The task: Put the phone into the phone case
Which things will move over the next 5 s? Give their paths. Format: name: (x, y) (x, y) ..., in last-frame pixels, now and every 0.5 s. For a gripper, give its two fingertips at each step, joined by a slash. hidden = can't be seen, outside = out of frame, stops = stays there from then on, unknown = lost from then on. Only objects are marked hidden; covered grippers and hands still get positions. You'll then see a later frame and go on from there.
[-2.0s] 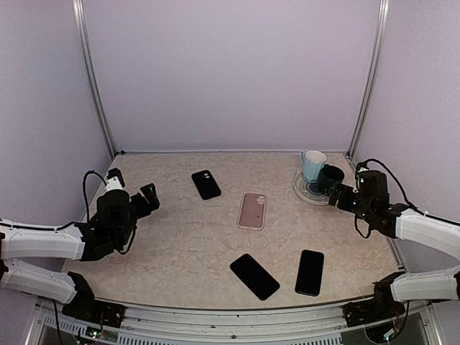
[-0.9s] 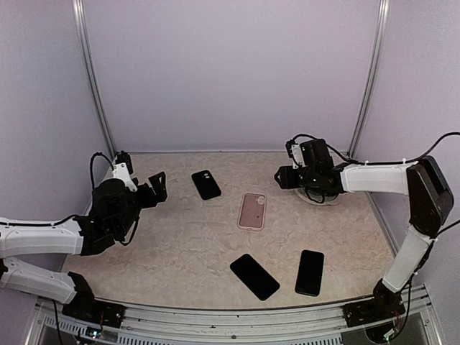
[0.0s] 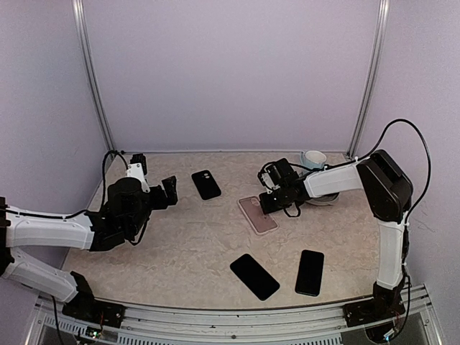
pink phone case: (258, 215) (271, 224) (272, 229) stops
black smartphone: (310, 272) (310, 272) (310, 272) (310, 272) (310, 272) (309, 272) (308, 272) (304, 271) (299, 271) stops
robot's left gripper: (146, 181)/(175, 178) (145, 181)/(174, 177) (146, 180)/(175, 176) (150, 174)/(180, 171) (167, 172)/(197, 174) (180, 173)/(210, 178) (181, 174)/(211, 179) (182, 171)/(213, 176) (224, 171)/(251, 180) (261, 202)/(278, 210) (257, 199)/(275, 206)
robot's right gripper: (263, 207)/(263, 207) (276, 214)/(276, 214) (275, 219)/(279, 218) (275, 204)/(301, 196) (302, 236)/(332, 232) (300, 271)/(330, 269) (295, 272)/(320, 271) (292, 270)/(314, 267) (293, 264)/(312, 259) (290, 247)/(317, 243) (291, 271)/(320, 263)

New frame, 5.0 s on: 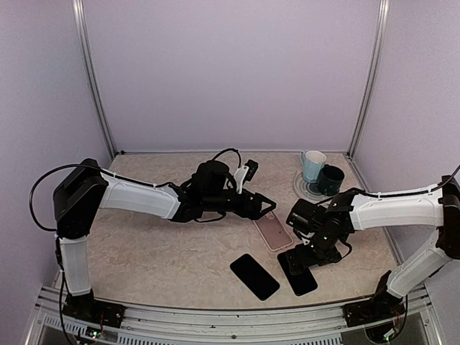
black smartphone: (298, 272) (298, 272) (300, 272) (300, 262) (284, 225) (273, 212) (271, 217) (272, 223) (273, 227) (273, 230) (272, 235)
robot's left gripper: (257, 199)/(275, 206) (257, 200)/(274, 206) (256, 202)/(273, 208) (256, 201)/(273, 207) (238, 190)/(257, 192) (226, 190)/(245, 191) stops
robot's right gripper: (291, 272)/(320, 264) (286, 281)/(314, 272) (291, 279)/(312, 272) (290, 270)/(312, 263) (279, 240)/(299, 233) (264, 219)/(282, 212) (261, 224)/(279, 217) (263, 230)/(282, 224) (264, 235)/(283, 228) (265, 239)/(283, 231) (264, 244)/(284, 235)

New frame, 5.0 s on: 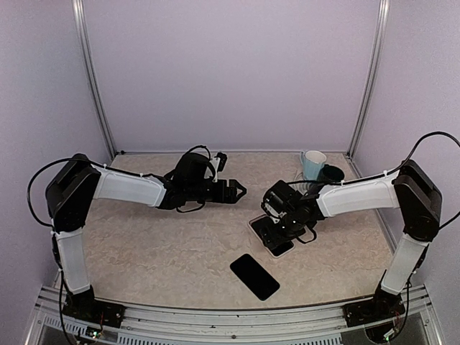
robot's left gripper: (226, 190)/(245, 191) (226, 191)/(245, 192) (226, 193)/(245, 193) (225, 193)/(245, 194) (222, 192)/(242, 192) (201, 184)/(222, 184) (189, 175)/(210, 172) (217, 179)/(238, 191) (205, 192)/(224, 202) (213, 190)/(232, 199) (225, 193)/(243, 201)
robot's right gripper: (264, 244)/(284, 235) (261, 239)/(281, 230) (260, 232)/(278, 224) (263, 237)/(280, 229) (264, 239)/(281, 232) (265, 239)/(282, 231) (264, 233)/(281, 225) (266, 231)/(284, 222) (269, 231)/(287, 223) (265, 235)/(282, 228) (262, 240)/(281, 233)

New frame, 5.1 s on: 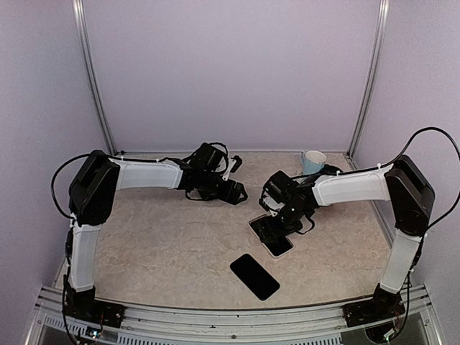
pink phone case: (272, 236) (272, 233) (272, 231) (276, 230) (280, 226) (289, 222) (300, 225) stops
black smartphone: (272, 236) (272, 233) (272, 231) (276, 230) (280, 226) (289, 222) (300, 224) stops
robot's left gripper: (230, 193)/(247, 198) (236, 197)/(252, 201) (237, 198)/(253, 202) (249, 200)/(263, 200) (252, 206)/(266, 205) (254, 204)/(267, 203) (237, 197)/(251, 195) (219, 189)/(235, 187) (208, 181)/(227, 181) (217, 186)/(236, 197) (211, 192)/(226, 199)
robot's right gripper: (261, 240)/(281, 233) (258, 241)/(282, 231) (262, 237)/(280, 229) (267, 236)/(284, 228) (271, 230)/(289, 222) (278, 227)/(295, 220) (290, 228)/(309, 223) (289, 230)/(310, 225) (286, 230)/(311, 224) (285, 217)/(310, 211) (286, 217)/(311, 211)

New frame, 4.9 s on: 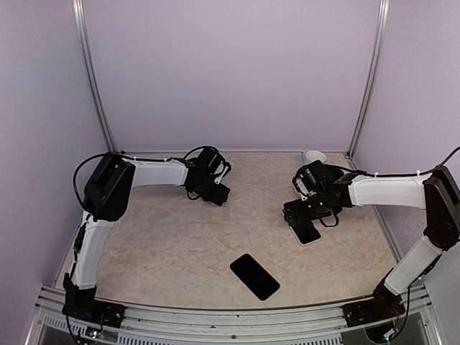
black phone case: (207, 185) (218, 196) (243, 221) stops
black smartphone: (254, 277) (254, 277) (254, 277) (254, 277) (254, 277) (254, 278) (256, 273) (253, 239) (244, 201) (242, 210) (244, 213)
robot's left gripper: (211, 192)/(226, 200) (220, 203)/(226, 205) (253, 235)/(259, 239) (246, 213)/(262, 221) (203, 191)/(222, 195) (201, 191)/(220, 195) (201, 190)/(220, 194) (196, 188)/(216, 192) stops
robot's right gripper: (286, 217)/(311, 211) (286, 217)/(311, 211) (289, 217)/(314, 211) (260, 253)/(284, 238) (243, 285)/(264, 264) (245, 287)/(262, 271) (247, 279)/(263, 264) (246, 234)/(264, 224) (235, 207)/(253, 200) (233, 216)/(250, 209) (236, 219)/(253, 211)

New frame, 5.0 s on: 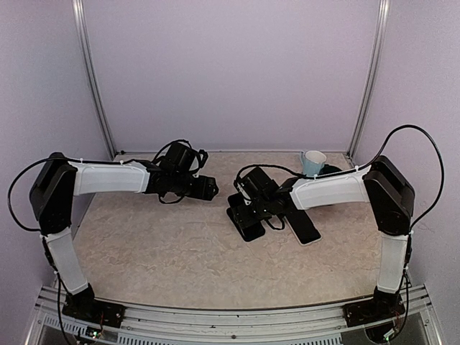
black phone case: (246, 223) (248, 224) (252, 226) (253, 228) (253, 227) (253, 227) (253, 227) (256, 228) stops
black smartphone: (244, 213) (246, 216) (251, 223) (253, 227) (253, 227) (253, 227) (253, 227) (256, 228) stops
robot's left gripper: (198, 188)/(217, 191) (197, 189)/(217, 192) (198, 187)/(218, 190) (198, 187)/(218, 190) (219, 198)/(233, 200) (232, 205)/(238, 205) (236, 210)/(241, 210) (242, 210)/(245, 210) (242, 213)/(245, 213) stops
robot's right gripper: (236, 219)/(253, 211) (237, 222)/(255, 213) (240, 227)/(258, 219) (242, 232)/(265, 222) (238, 219)/(260, 210) (251, 207)/(263, 205) (254, 216)/(264, 215) (253, 218)/(262, 217) (254, 217)/(264, 217) (259, 206)/(260, 206) (257, 214)/(257, 214)

